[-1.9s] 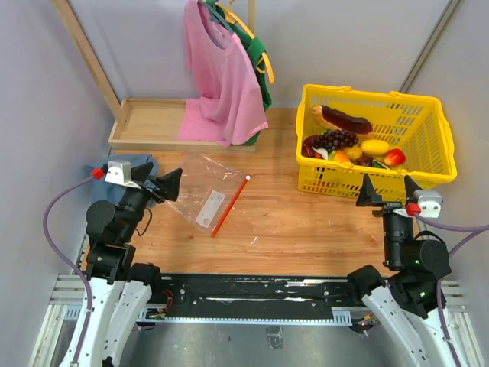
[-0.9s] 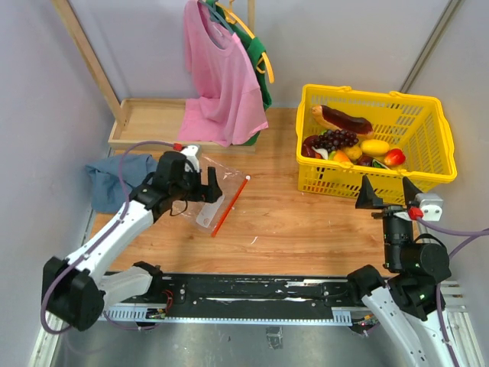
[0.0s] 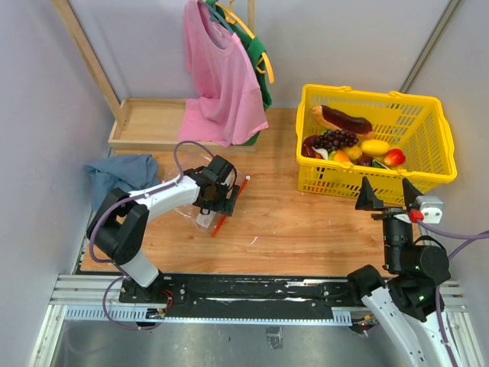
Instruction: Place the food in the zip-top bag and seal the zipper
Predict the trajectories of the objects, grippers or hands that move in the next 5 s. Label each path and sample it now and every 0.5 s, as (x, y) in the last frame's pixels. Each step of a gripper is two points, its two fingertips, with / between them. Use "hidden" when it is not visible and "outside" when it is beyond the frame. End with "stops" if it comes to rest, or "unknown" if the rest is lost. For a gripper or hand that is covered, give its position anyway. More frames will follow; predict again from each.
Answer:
clear zip-top bag with orange zipper: (208, 193) (208, 193) (212, 192) (219, 186) (228, 178) (234, 180) (238, 182) (243, 185) (245, 187) (248, 184) (251, 181)
robot's left gripper: (207, 208)/(229, 214) (209, 212)/(227, 217) (219, 214)/(222, 214) (228, 202)/(228, 202) (235, 195)/(235, 195) (243, 200)/(243, 200) (248, 201)/(248, 201) (252, 206)/(252, 206) (248, 207)/(252, 208) (243, 196)/(258, 199) (228, 193)/(245, 193)
robot's right gripper: (365, 175)/(403, 176) (364, 176)/(401, 176) (359, 177)/(397, 175) (330, 176)/(363, 163) (288, 176)/(309, 160) (254, 187)/(267, 175) (251, 187)/(259, 181) (249, 187)/(256, 183) (253, 189)/(254, 188) (253, 183)/(254, 183) (260, 178)/(261, 178)

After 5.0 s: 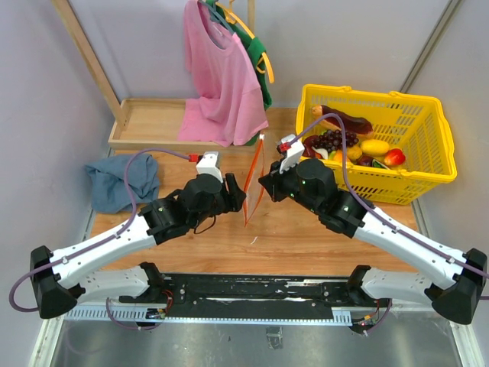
clear zip-top bag with orange zipper: (251, 181) (253, 183) (253, 183) (252, 183) (250, 182) (250, 182) (250, 184) (245, 181) (229, 190) (237, 193) (238, 197)
robot's left gripper: (229, 193)/(245, 193) (237, 188)/(254, 189) (241, 187)/(256, 188) (243, 186)/(243, 186) (248, 187)/(248, 187) (243, 189)/(247, 189) (240, 191)/(253, 191) (227, 184)/(227, 184) (207, 186)/(207, 186) (215, 193)/(215, 193) (228, 194)/(228, 194)
robot's right gripper: (260, 178)/(261, 178) (259, 181)/(259, 180) (257, 181)/(258, 180) (265, 179)/(266, 179) (256, 180)/(265, 177) (258, 181)/(259, 181) (254, 183)/(254, 183) (258, 184)/(259, 183) (250, 192)/(250, 191) (260, 195)/(261, 195) (253, 193)/(268, 185)

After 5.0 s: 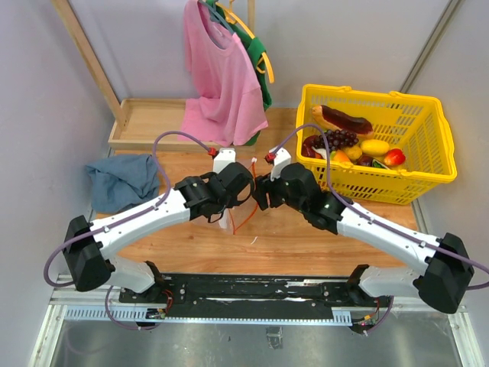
robot's right gripper: (254, 193)/(269, 184) (291, 149)/(318, 139) (316, 145)/(343, 141) (305, 164)/(326, 160) (307, 169)/(326, 165) (316, 161)/(336, 157) (313, 168)/(327, 166) (318, 174)/(335, 168) (327, 171)/(331, 170) (334, 155)/(335, 155) (334, 137)/(336, 136)

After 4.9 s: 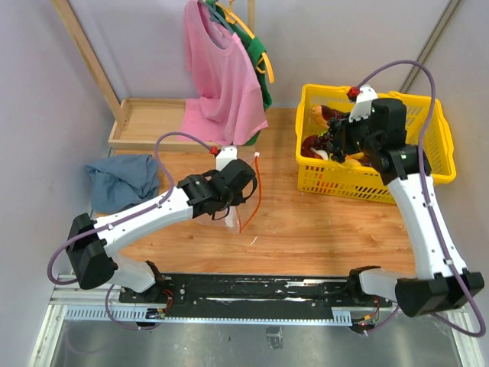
clear zip-top bag with orange zipper: (236, 195) (242, 188) (244, 186) (243, 187) (242, 187) (244, 193) (244, 194) (244, 195) (246, 191) (249, 186) (248, 185)
black grape bunch: (333, 140) (300, 147) (263, 162) (257, 174) (251, 187) (246, 198) (239, 208) (232, 217) (237, 211) (242, 206) (243, 205)
robot's left gripper: (237, 194)/(237, 194) (238, 188)/(238, 188) (242, 188)/(242, 188) (240, 186)/(240, 186) (239, 185)/(239, 185) (239, 186)/(239, 186) (236, 184)/(236, 184) (232, 186)/(233, 186) (225, 186)/(225, 186) (226, 180)/(226, 180) (226, 179)/(226, 179)
robot's right gripper: (335, 138)/(337, 137) (299, 141)/(301, 141) (261, 157)/(262, 156) (252, 178)/(253, 177) (249, 187)/(251, 186) (244, 184)/(254, 175) (253, 178)/(268, 167) (261, 180)/(261, 180) (264, 161)/(265, 160) (270, 164)/(281, 154) (314, 138)/(337, 126)

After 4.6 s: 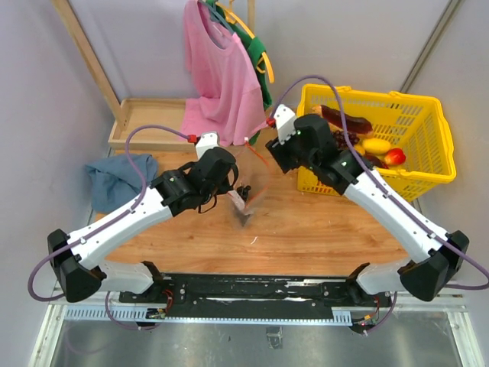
small dark red fruit: hidden hidden (314, 154) hidden hidden hidden hidden (273, 156) (250, 175) (252, 199) (248, 201)
robot's left gripper: (225, 179)/(226, 179) (228, 178)/(228, 178) (230, 178)/(230, 178) (232, 179)/(232, 179) (234, 181)/(235, 181) stops
robot's right gripper: (277, 156)/(291, 143) (319, 139)/(341, 129) (309, 153)/(325, 145) (301, 157)/(314, 148) (302, 157)/(310, 151) (310, 148)/(318, 143) (327, 141)/(339, 137) (286, 154)/(295, 144) (243, 182)/(249, 172) (248, 185)/(259, 170) (262, 168)/(278, 149)

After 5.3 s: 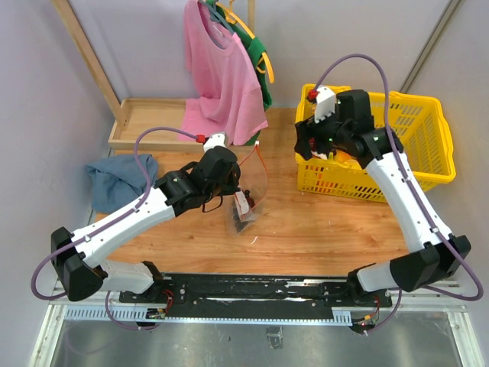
yellow plastic basket: (374, 143) (374, 143) (374, 143) (374, 143) (374, 143) (374, 143) (374, 143) (374, 143) (371, 144) (357, 161) (357, 161)
robot's right gripper: (295, 149)/(316, 136) (314, 150)/(335, 147) (309, 167)/(328, 169) (304, 173)/(321, 176) (308, 171)/(323, 173) (303, 176)/(320, 177) (299, 182)/(314, 184) (308, 171)/(323, 171) (321, 153)/(338, 151) (301, 147)/(318, 140) (297, 150)/(314, 142)

